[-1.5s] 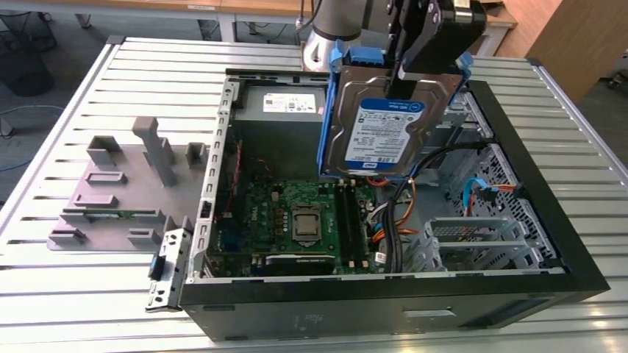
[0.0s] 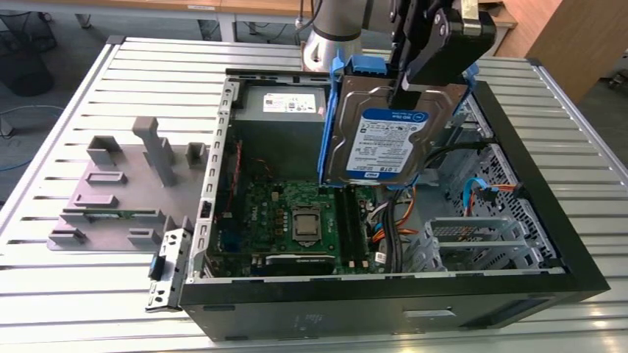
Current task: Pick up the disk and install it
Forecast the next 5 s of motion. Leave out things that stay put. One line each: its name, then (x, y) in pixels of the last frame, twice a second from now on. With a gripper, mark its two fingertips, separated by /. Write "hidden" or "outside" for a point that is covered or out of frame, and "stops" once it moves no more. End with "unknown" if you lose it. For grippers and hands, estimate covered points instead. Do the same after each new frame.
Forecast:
hard drive in blue caddy: (389, 126) (389, 128) (390, 129) (390, 129) (393, 129) (396, 129) (400, 129) (403, 129) (406, 129) stops
gripper: (395, 85)/(400, 104) (396, 87)/(401, 107) (397, 88)/(401, 108) (397, 88)/(402, 108) (400, 88)/(404, 108) (403, 89)/(408, 108) (407, 89)/(412, 108) (410, 89)/(415, 109) (413, 89)/(418, 109) (416, 89)/(422, 109) (418, 89)/(424, 109)

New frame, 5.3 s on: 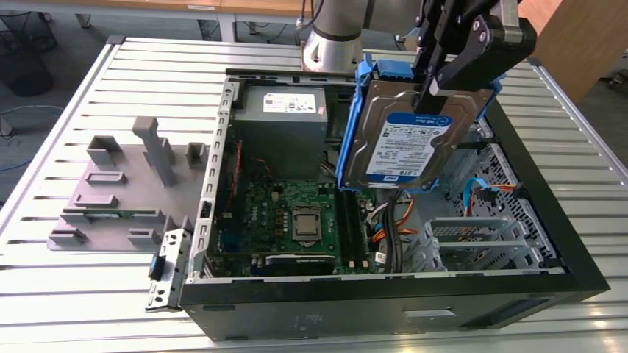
hard drive in blue caddy: (412, 129) (413, 129) (413, 128) (415, 128) (420, 128) (425, 128) (429, 128) (432, 128) (435, 128) (437, 129) (440, 129)
gripper: (419, 89)/(425, 109) (419, 88)/(425, 108) (419, 88)/(425, 108) (423, 88)/(429, 108) (429, 88)/(436, 108) (433, 88)/(439, 108) (436, 88)/(443, 108) (439, 89)/(446, 108) (442, 89)/(449, 108) (445, 89)/(453, 108) (448, 89)/(456, 108)

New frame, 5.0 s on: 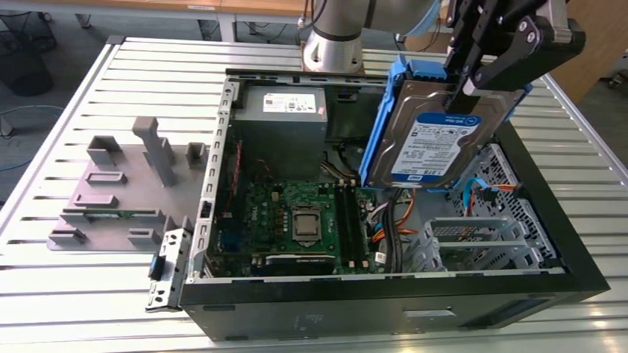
hard drive in blue caddy: (440, 129) (444, 129) (447, 129) (450, 129) (452, 129) (454, 129) (457, 130) stops
gripper: (448, 89)/(456, 108) (451, 89)/(459, 108) (455, 89)/(463, 109) (458, 89)/(466, 109) (460, 89)/(468, 109) (464, 89)/(472, 109) (468, 89)/(477, 109) stops

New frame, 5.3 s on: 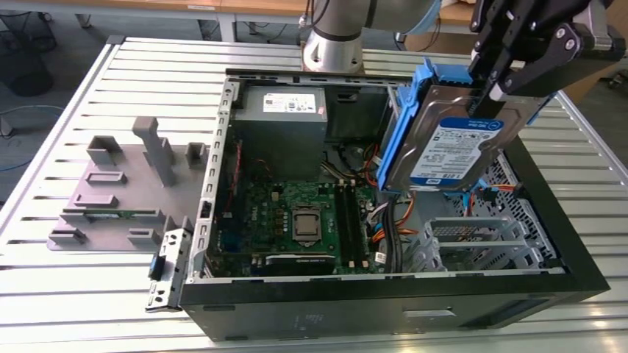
hard drive in blue caddy: (461, 132) (463, 140) (465, 149) (467, 155) (470, 159) (476, 162) (482, 165) (490, 167) (497, 169) (504, 171) (510, 172)
gripper: (470, 93)/(479, 113) (473, 100)/(482, 120) (475, 109)/(484, 130) (475, 114)/(485, 136) (479, 119)/(488, 141) (485, 123)/(495, 145) (492, 126)/(503, 148) (501, 129)/(512, 152) (510, 132)/(521, 154) (517, 134)/(529, 157) (524, 135)/(536, 158)

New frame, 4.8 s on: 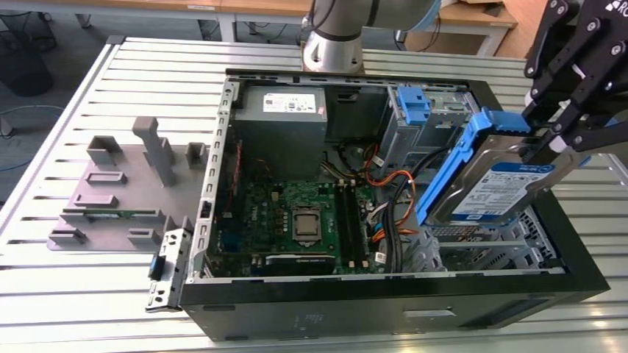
hard drive in blue caddy: (507, 172) (512, 173) (515, 173) (518, 175) (519, 176) (519, 177) (520, 178) (520, 180) (523, 181) stops
gripper: (521, 135)/(533, 158) (526, 136)/(538, 159) (529, 138)/(541, 160) (532, 139)/(545, 161) (532, 139)/(545, 161) (532, 140)/(545, 162) (532, 142)/(546, 164) (535, 144)/(549, 167) (540, 146)/(554, 169) stops

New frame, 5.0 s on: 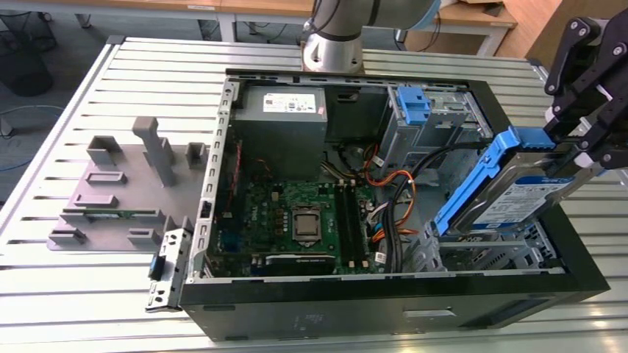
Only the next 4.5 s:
hard drive in blue caddy: (527, 183) (527, 183) (525, 183) (524, 184) (524, 185) (523, 186) (521, 187) (519, 189) (517, 192) (515, 195)
gripper: (542, 148)/(556, 171) (541, 148)/(555, 170) (540, 149)/(554, 171) (540, 149)/(554, 172) (539, 150)/(552, 173) (539, 151)/(552, 174) (537, 152)/(550, 174) (535, 154)/(548, 176) (532, 157)/(545, 179) (530, 160)/(542, 182)

